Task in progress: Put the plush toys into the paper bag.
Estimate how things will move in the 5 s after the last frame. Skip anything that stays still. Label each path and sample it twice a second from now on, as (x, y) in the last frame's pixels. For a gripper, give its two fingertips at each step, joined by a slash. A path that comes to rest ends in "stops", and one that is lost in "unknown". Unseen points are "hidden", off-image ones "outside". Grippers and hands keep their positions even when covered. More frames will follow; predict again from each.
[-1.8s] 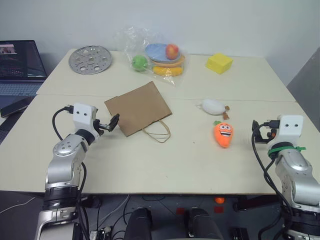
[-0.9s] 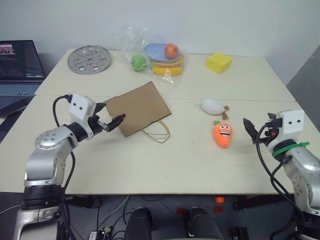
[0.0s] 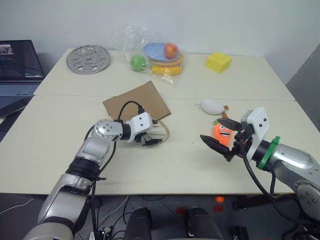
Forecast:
brown paper bag: (138, 109) (137, 107) (140, 106) (140, 108) (140, 109) (140, 104) (142, 102) (143, 101) stops
orange carrot plush toy: (222, 134) (222, 134) (222, 134) (222, 134) (222, 134) (222, 134) (222, 134) (222, 134) (222, 134) (222, 134) (204, 126)
left gripper: (158, 122)/(162, 140) (162, 127)/(163, 130) (161, 104)/(162, 106) (161, 90)/(161, 93) (142, 57)/(142, 59) (131, 35)/(133, 37) (141, 52)/(142, 55) (150, 69)/(151, 71) (152, 70)/(153, 72) (155, 71)/(156, 73) (156, 71)/(157, 73)
right gripper: (200, 135)/(217, 119) (199, 136)/(217, 121) (178, 119)/(185, 114) (155, 109)/(158, 107) (149, 123)/(152, 120) (151, 125)/(154, 122) (160, 112)/(167, 106) (183, 109)/(199, 100) (198, 123)/(213, 117) (214, 138)/(228, 134) (205, 134)/(212, 130)

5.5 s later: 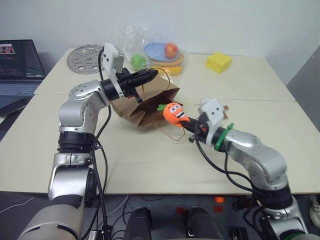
orange carrot plush toy: (174, 114) (154, 109) (146, 109) (145, 111) (146, 113) (147, 113) (147, 113) stops
white goose plush toy: (214, 107) (214, 107) (214, 107) (214, 107) (214, 107) (213, 107) (212, 105) (188, 109) (164, 108) (156, 103) (159, 105)
left gripper: (157, 71)/(158, 73) (161, 73)/(162, 75) (164, 73)/(164, 75) (163, 74)/(163, 76) (162, 76)/(162, 77) (161, 76)/(162, 78) (161, 76)/(162, 78) (162, 75)/(163, 77) (165, 75)/(166, 77) (167, 77)/(168, 79) (167, 78)/(168, 80)
right gripper: (179, 122)/(185, 118) (159, 114)/(164, 109) (148, 113)/(154, 103) (178, 111)/(191, 101) (202, 108)/(219, 100) (202, 105)/(216, 99) (207, 104)/(216, 99) (186, 109)/(192, 104) (161, 106)/(168, 102) (154, 103)/(162, 98) (160, 113)/(169, 104)

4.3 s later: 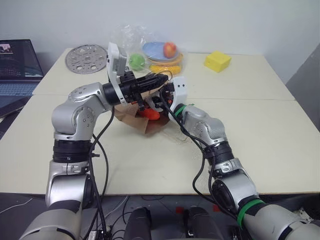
brown paper bag: (147, 105) (148, 106) (148, 108) (149, 109) (149, 109) (149, 109) (153, 105) (155, 109) (153, 109) (154, 109) (156, 109)
white goose plush toy: (155, 103) (158, 104) (160, 106) (162, 108) (162, 108) (162, 108) hidden hidden (158, 96) stops
left gripper: (167, 76)/(169, 78) (167, 77)/(168, 79) (167, 78)/(168, 81) (166, 79)/(167, 82) (166, 79)/(167, 82) (166, 79)/(166, 81) (158, 72)/(159, 74) (144, 72)/(147, 75) (128, 72)/(143, 81) (121, 100)/(146, 114) (146, 114)/(166, 122)
right gripper: (152, 99)/(159, 96) (158, 109)/(166, 102) (163, 119)/(174, 107) (168, 131)/(180, 116) (166, 152)/(180, 137) (178, 141)/(179, 139) (176, 111)/(179, 108) (166, 97)/(169, 92) (167, 93)/(177, 78) (177, 91)/(192, 65) (189, 123)/(200, 101)

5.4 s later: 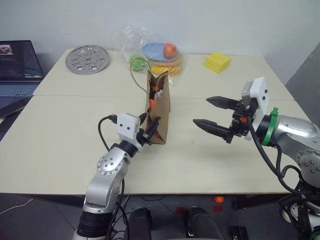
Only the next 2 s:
brown paper bag: (157, 109) (152, 101) (194, 122) stops
left gripper: (147, 113)/(159, 118) (136, 104)/(138, 106) (176, 109)/(178, 112) (171, 105)/(174, 115) (131, 93)/(139, 110)
right gripper: (193, 121)/(206, 100) (202, 119)/(218, 99) (239, 99)/(257, 77) (232, 117)/(248, 97) (240, 125)/(255, 109)

